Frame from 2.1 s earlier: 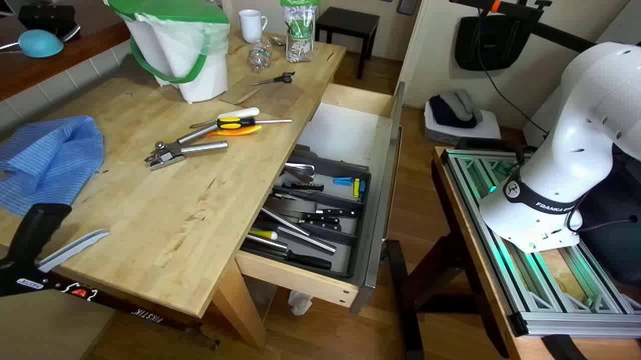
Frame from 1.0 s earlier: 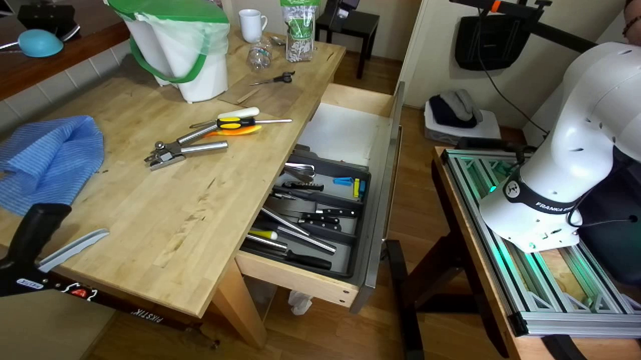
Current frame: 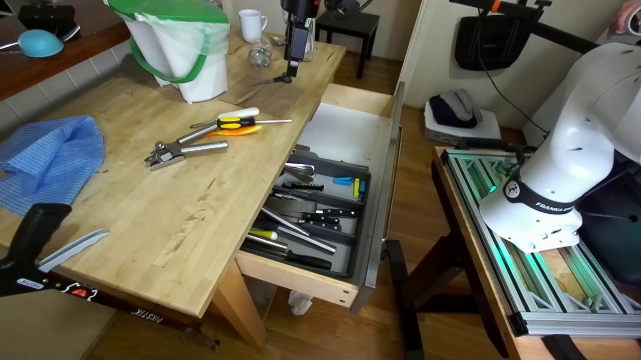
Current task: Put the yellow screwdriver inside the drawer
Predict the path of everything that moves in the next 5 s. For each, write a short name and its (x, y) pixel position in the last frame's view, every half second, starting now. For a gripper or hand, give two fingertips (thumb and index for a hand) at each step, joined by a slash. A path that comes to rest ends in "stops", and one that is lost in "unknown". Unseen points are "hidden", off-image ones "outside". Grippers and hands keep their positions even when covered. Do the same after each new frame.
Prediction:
yellow and black screwdriver: (248, 122) (248, 122) (248, 122) (248, 122) (248, 122) (248, 122) (248, 122) (256, 120) (284, 113) (330, 106) (350, 108)
human hand: (626, 22)/(616, 33) (621, 33)/(610, 43) outside outside outside outside outside outside outside (611, 31)/(596, 31) (594, 39)/(580, 38)
gripper: (289, 60)/(292, 75) (269, 66)/(270, 86) (249, 83)/(251, 102) (242, 101)/(242, 110) (241, 109)/(241, 119) (243, 115)/(243, 123) (246, 119)/(246, 126) (244, 121)/(244, 125) (281, 112)/(283, 115) (330, 106)/(334, 109) (350, 106)/(354, 109)

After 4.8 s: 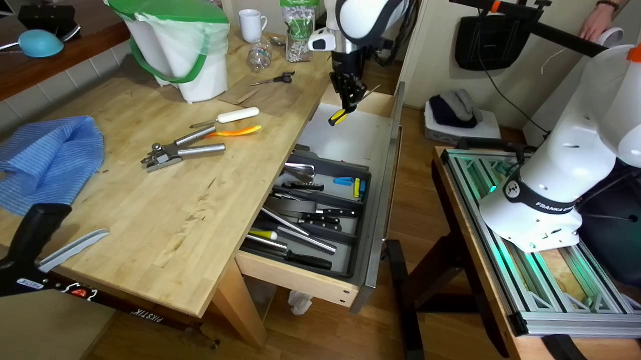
yellow and black screwdriver: (350, 108) (350, 108) (351, 107) (352, 110) (354, 120) (356, 129) (353, 134) (347, 136) (339, 139) stops
gripper: (346, 108)/(351, 111) (349, 106)/(354, 110) (349, 106)/(354, 110) (343, 111)/(348, 114) (345, 133)/(350, 135) (355, 132)/(360, 134) (351, 135)/(356, 137) (347, 134)/(352, 136) (334, 140)/(339, 142) (333, 139)/(341, 143) (333, 133)/(352, 142)

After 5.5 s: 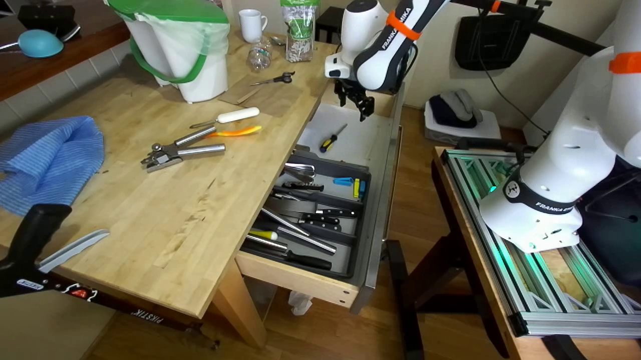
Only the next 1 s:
gripper: (343, 106)/(362, 119) (341, 66)/(357, 84) (332, 20)/(348, 43)

